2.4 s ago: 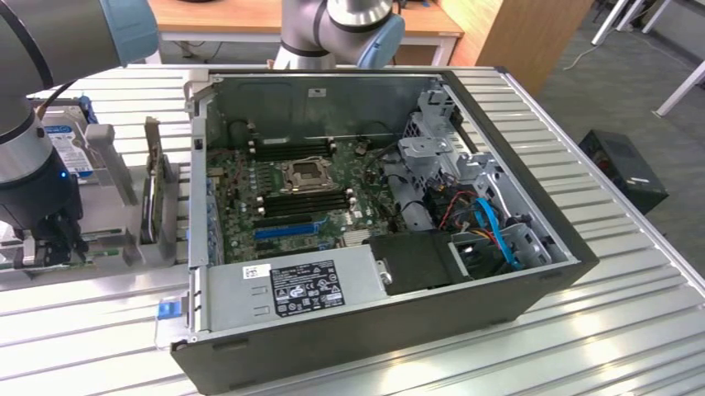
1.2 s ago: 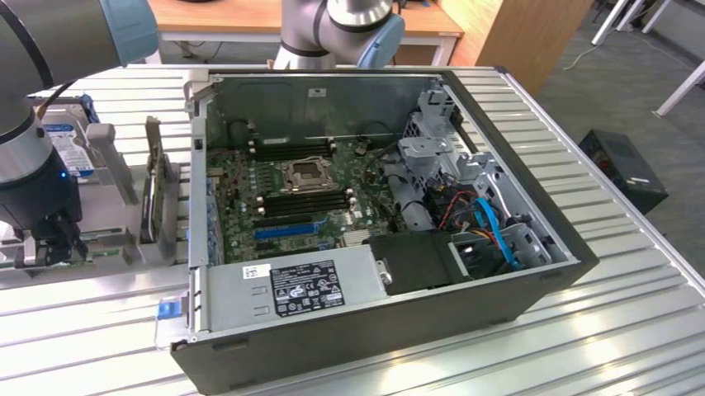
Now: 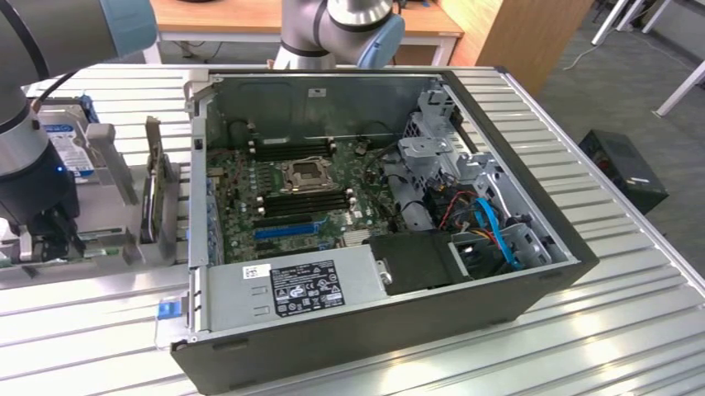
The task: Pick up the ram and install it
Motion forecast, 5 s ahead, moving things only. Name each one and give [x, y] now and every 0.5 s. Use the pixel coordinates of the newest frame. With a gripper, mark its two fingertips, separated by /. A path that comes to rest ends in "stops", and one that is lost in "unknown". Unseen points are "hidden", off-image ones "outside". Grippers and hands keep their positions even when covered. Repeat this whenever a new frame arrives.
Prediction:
green RAM stick: [52, 260] [50, 257] [48, 255] [45, 251] [42, 246] [39, 242] [36, 237] [32, 231] [27, 222] [22, 213] [16, 204]
black robot gripper: [57, 259]/[60, 254] [55, 256]/[57, 252] [52, 253]/[54, 249] [49, 250]/[52, 246] [46, 245]/[48, 241] [43, 240]/[45, 236] [39, 235]/[42, 231] [36, 229]/[38, 224] [32, 220]/[34, 215] [28, 211]/[30, 207] [24, 202]/[27, 198]

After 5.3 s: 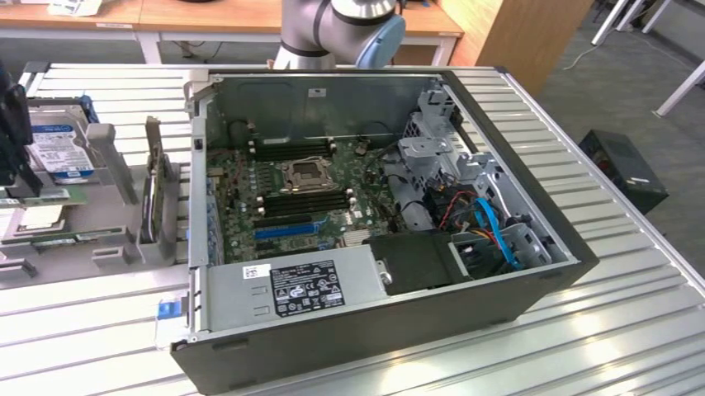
green RAM stick: [13, 199] [10, 191] [7, 182] [4, 174] [2, 165] [1, 155] [0, 150] stops
black robot gripper: [22, 197]/[24, 192] [17, 189]/[20, 184] [13, 180]/[15, 176] [8, 172]/[10, 167] [4, 163]/[6, 159] [1, 153]/[3, 148] [0, 148]/[1, 144] [0, 147]/[2, 143] [0, 146]/[2, 142] [0, 145]/[2, 141] [6, 145]/[8, 140]

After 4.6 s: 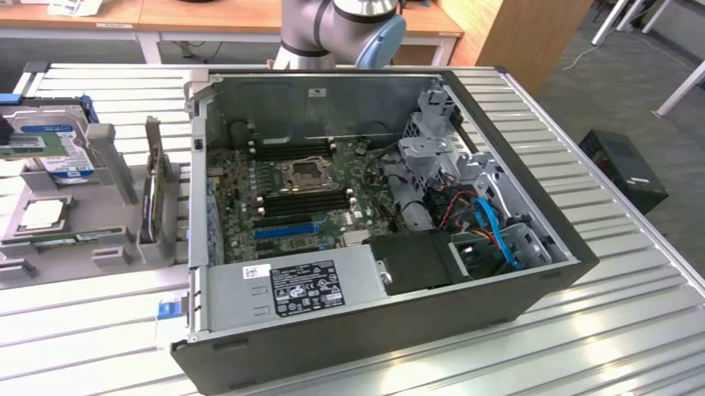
green RAM stick: [0, 146] [2, 146] [4, 145] [8, 145] [17, 145] [26, 144] [36, 144] [47, 143] [57, 143] [67, 143] [77, 142]
black robot gripper: [0, 145]/[2, 141] [7, 144]/[9, 140] [16, 144]/[18, 140] [24, 143]/[26, 139] [34, 142]/[36, 138] [43, 142]/[45, 137] [55, 141]/[57, 137] [66, 141]/[68, 136] [78, 140]/[80, 136] [89, 140]/[91, 135] [100, 140]/[102, 135]

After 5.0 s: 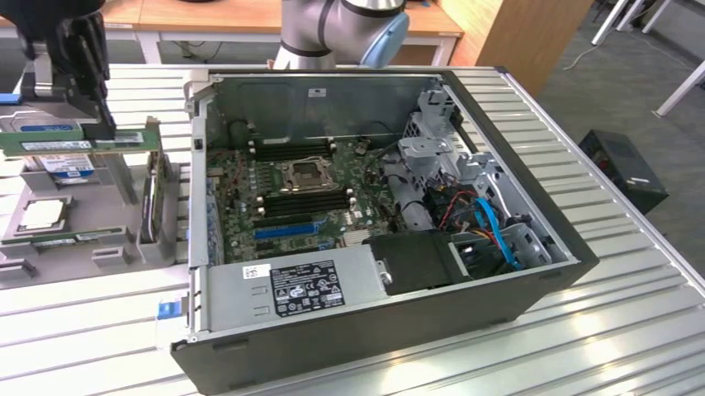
green RAM stick: [77, 142] [89, 141] [102, 141] [113, 140] [129, 139] [143, 138] [155, 137] [169, 137] [183, 136] [196, 135] [209, 135]
black robot gripper: [100, 140]/[102, 135] [112, 139]/[114, 135] [125, 138]/[127, 134] [139, 137]/[141, 133] [153, 137]/[155, 133] [167, 136]/[169, 132] [180, 135]/[181, 131] [192, 135]/[193, 130] [205, 134]/[206, 129] [218, 133]/[219, 129] [231, 133]/[232, 128]

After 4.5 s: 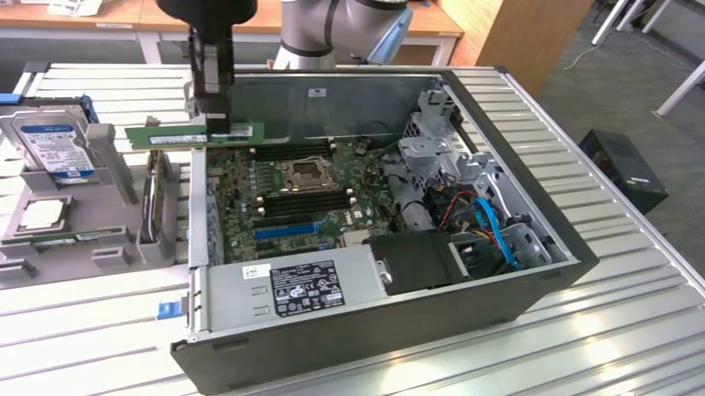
green RAM stick: [196, 135] [209, 135] [221, 135] [234, 134] [245, 133] [257, 133] [269, 132] [280, 131] [289, 131] [293, 130] [296, 130]
black robot gripper: [218, 133]/[219, 129] [231, 133]/[232, 128] [244, 132]/[244, 128] [257, 132]/[257, 127] [268, 131]/[268, 127] [280, 131]/[280, 126] [292, 130]/[292, 126] [303, 129]/[303, 125] [313, 129]/[313, 124] [317, 128]/[317, 124] [320, 128]/[320, 123]

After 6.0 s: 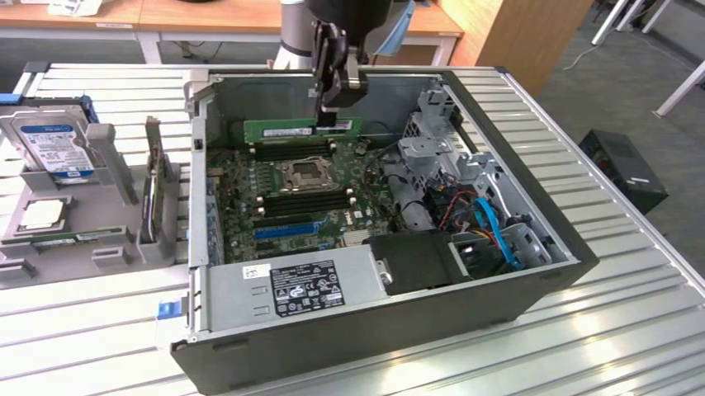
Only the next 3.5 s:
black robot gripper: [326, 126]/[326, 122] [325, 124]/[325, 119] [324, 121]/[324, 117] [323, 118]/[323, 114] [322, 116]/[322, 111] stops

